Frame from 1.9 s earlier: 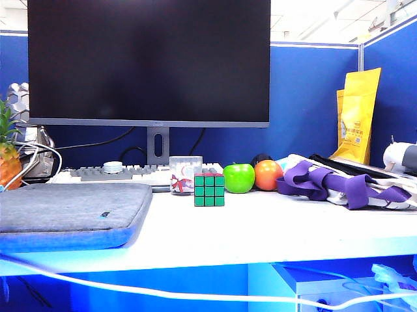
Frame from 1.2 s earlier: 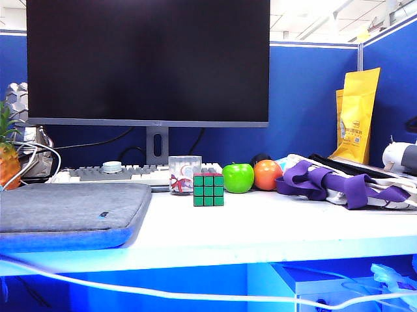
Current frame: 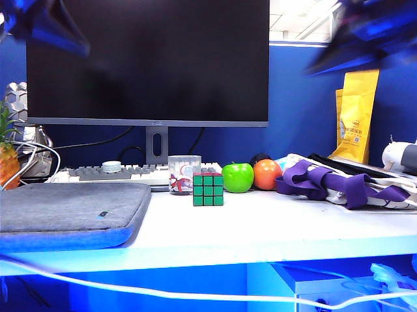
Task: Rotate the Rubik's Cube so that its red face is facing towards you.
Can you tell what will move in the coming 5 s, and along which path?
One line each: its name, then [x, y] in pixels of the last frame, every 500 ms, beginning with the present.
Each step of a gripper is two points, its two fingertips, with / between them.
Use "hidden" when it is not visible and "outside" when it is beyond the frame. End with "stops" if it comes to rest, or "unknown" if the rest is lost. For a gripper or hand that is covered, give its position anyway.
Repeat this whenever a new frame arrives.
Rubik's cube: [209, 189] [209, 189] [209, 189] [210, 189] [211, 189] [207, 165] [213, 92] hidden hidden [251, 133] [248, 152]
robot's left gripper: [86, 49]/[86, 48] [64, 71]/[65, 71] [94, 138]/[127, 122] [139, 111]/[171, 94] [137, 113]/[170, 95] [135, 118]/[168, 99] [134, 108]/[156, 98] [123, 41]/[145, 28] [116, 48]/[139, 33] [105, 69]/[129, 52] [105, 75]/[130, 59]
robot's right gripper: [309, 67]/[311, 67] [231, 80]/[232, 81] [202, 122]/[239, 137] [194, 159]/[228, 171] [189, 176]/[225, 186] [192, 186]/[216, 190] [195, 111]/[219, 114] outside outside [234, 114]/[266, 115] [228, 158]/[258, 161]

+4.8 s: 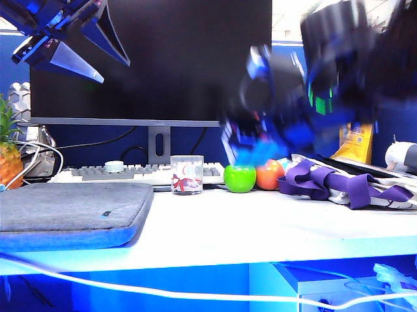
Rubik's cube: [251, 142] [245, 162] [238, 182] [235, 191] [235, 192] [233, 194] [233, 194] [233, 194] [232, 195] [228, 190] [221, 181]
robot's left gripper: [103, 80]/[128, 63] [105, 75]/[130, 58] [105, 75]/[130, 58] [102, 81]/[128, 65] [103, 79]/[129, 62] [103, 79]/[129, 62] [107, 78]/[132, 60] [113, 76]/[137, 55] [119, 74]/[141, 50] [119, 76]/[141, 51] [111, 80]/[136, 58]
robot's right gripper: [230, 141]/[261, 144] [221, 171]/[251, 174] [216, 187]/[244, 190] [221, 188]/[250, 191] [215, 200]/[253, 204] [211, 197]/[254, 201] [202, 157]/[239, 162] [203, 155]/[239, 170] [211, 175]/[250, 185] [214, 195]/[241, 200] [203, 181]/[228, 185]

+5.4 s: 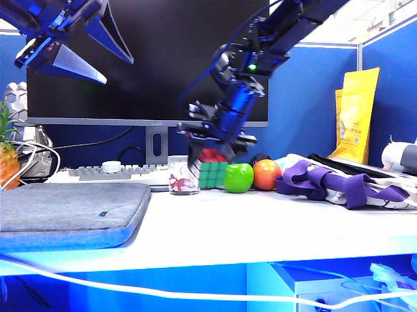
Rubik's cube: [208, 168] [210, 142] [238, 21] [265, 81] [263, 185] [244, 188] [232, 190] [227, 195] stops
robot's left gripper: [106, 82]/[132, 62] [102, 85]/[129, 68] [105, 83]/[131, 64] [107, 80]/[133, 61] [104, 80]/[130, 62] [104, 79]/[131, 61] [104, 79]/[131, 61] [105, 80]/[131, 61] [105, 82]/[132, 63] [96, 53]/[122, 31] outside
robot's right gripper: [190, 167]/[214, 169] [191, 146]/[215, 147] [211, 15]/[237, 18] [251, 113]/[282, 116] [242, 174]/[273, 178] [225, 179]/[253, 182] [210, 183]/[238, 185] [203, 197]/[245, 202] [204, 185]/[246, 191] [233, 180]/[269, 185] [267, 130]/[269, 130]

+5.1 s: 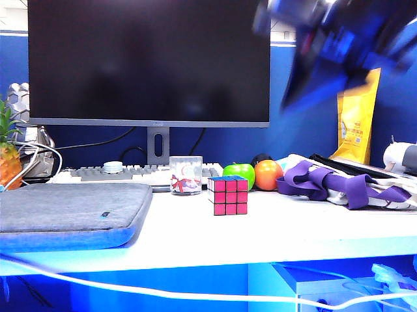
robot's right gripper: [278, 112]/[280, 112] [335, 113]/[338, 113] [358, 173]/[360, 173] [356, 179]/[358, 179] [360, 185]/[362, 185] outside outside outside [415, 133]/[416, 134] outside outside

